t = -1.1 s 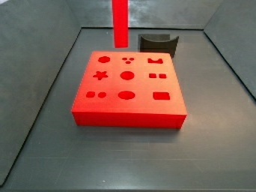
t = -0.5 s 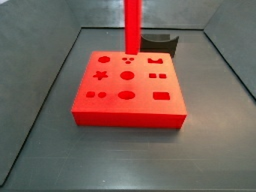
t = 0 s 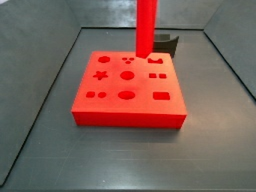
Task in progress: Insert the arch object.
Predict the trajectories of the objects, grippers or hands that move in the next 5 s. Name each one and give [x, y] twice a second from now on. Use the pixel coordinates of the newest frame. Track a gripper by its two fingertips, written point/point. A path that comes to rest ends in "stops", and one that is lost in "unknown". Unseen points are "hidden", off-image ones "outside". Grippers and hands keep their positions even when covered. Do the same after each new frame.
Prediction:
red arch peg: [146, 26] [157, 29] [168, 30] [175, 26] [182, 21] [185, 20] [184, 21] [181, 23] [179, 24] stops
gripper: outside outside [179, 9]/[166, 4] [183, 5]/outside outside outside [189, 3]/outside [190, 6]/[190, 1] [180, 2]/outside [176, 9]/[173, 3] [183, 3]/outside

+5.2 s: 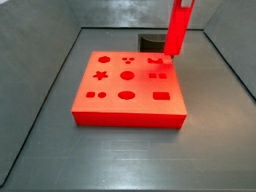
red arch peg: [179, 24] [172, 27] [165, 29] [162, 29] [162, 29] [164, 27] [164, 29] [162, 32] [159, 32] [157, 32] [152, 44]
gripper: [186, 5]/[181, 1] [174, 15]/[172, 10] [169, 18]/[167, 13] [165, 19]/[163, 13] [165, 19]/[163, 13] [168, 9]/[167, 4] [167, 14]/[166, 9] [166, 18]/[164, 13] [159, 19]/[158, 14] [159, 20]/[157, 15] [155, 33]/[153, 27]

